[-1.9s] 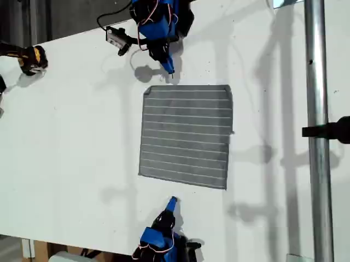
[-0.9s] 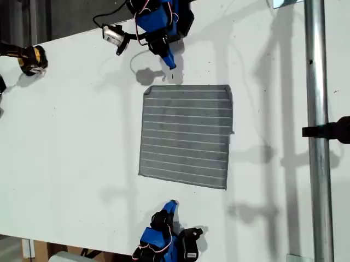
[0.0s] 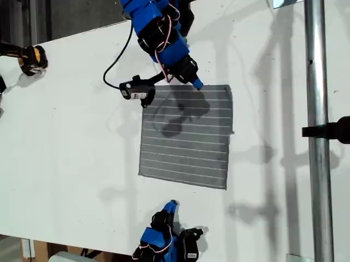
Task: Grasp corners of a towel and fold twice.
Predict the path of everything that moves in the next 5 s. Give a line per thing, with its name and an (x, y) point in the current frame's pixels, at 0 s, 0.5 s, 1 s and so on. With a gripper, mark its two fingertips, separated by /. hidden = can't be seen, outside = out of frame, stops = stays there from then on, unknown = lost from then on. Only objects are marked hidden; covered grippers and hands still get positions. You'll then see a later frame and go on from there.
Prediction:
robot's left gripper: (174, 199)/(174, 199) (175, 199)/(175, 200) (176, 199)/(176, 200) (176, 200)/(176, 200) (177, 200)/(177, 200) (178, 200)/(178, 200) (178, 200)/(178, 200) (174, 202)/(174, 203) (183, 193)/(183, 193) (208, 177)/(208, 177) (214, 181)/(201, 189)
robot's right gripper: (195, 86)/(195, 86) (205, 86)/(205, 86) (203, 85)/(219, 98) (208, 86)/(224, 100) (209, 85)/(223, 98) (214, 88)/(224, 98) (217, 91)/(218, 92) stops

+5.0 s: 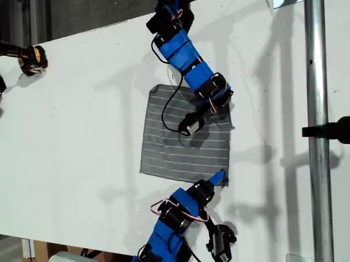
grey striped towel: (188, 134) (188, 134) (188, 134) (187, 134) (186, 134) (191, 136) (189, 137) (176, 136) (172, 135) (168, 135) (165, 134)
robot's left gripper: (214, 181)/(201, 189) (218, 179)/(204, 190) (220, 180)/(207, 190) (218, 178)/(209, 186) (216, 176)/(216, 176) (224, 180)/(223, 180) (217, 184)/(217, 184) (182, 182)/(182, 182) (164, 178)/(164, 178) (149, 178)/(149, 178) (159, 177)/(159, 178)
robot's right gripper: (218, 93)/(218, 94) (218, 93)/(218, 93) (218, 93)/(219, 94) (219, 93)/(219, 93) (220, 93)/(220, 93) (227, 94)/(227, 94) (218, 98)/(218, 98) (182, 88)/(182, 88) (166, 84)/(167, 85) (147, 87)/(147, 88) (158, 81)/(158, 81)

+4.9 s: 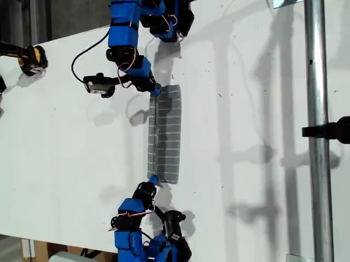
grey striped towel: (165, 134) (167, 134) (168, 134) (169, 134) (169, 134) (169, 134) (169, 131) (169, 128) (169, 125) (168, 121) (167, 118)
robot's left gripper: (157, 177)/(156, 178) (173, 178)/(172, 179) (178, 179)/(175, 184) (170, 193)/(166, 204) (176, 198)/(176, 201) (181, 195)/(180, 198) stops
robot's right gripper: (155, 82)/(156, 82) (169, 80)/(169, 80) (173, 79)/(175, 83) (163, 60)/(166, 75) (171, 48)/(169, 62) (172, 63)/(168, 81) (170, 76)/(167, 94) (172, 84)/(171, 96) (158, 80)/(158, 80) (160, 57)/(160, 57) (157, 87)/(157, 88)

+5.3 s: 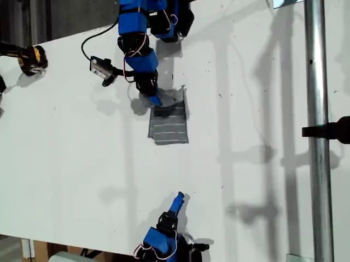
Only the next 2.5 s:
grey striped towel: (167, 116) (168, 119) (170, 122) stops
robot's right gripper: (157, 101)/(157, 101) (163, 125)/(163, 126) (161, 131)/(161, 145) (149, 105)/(148, 114) (171, 65)/(171, 65) (171, 64)/(170, 66)

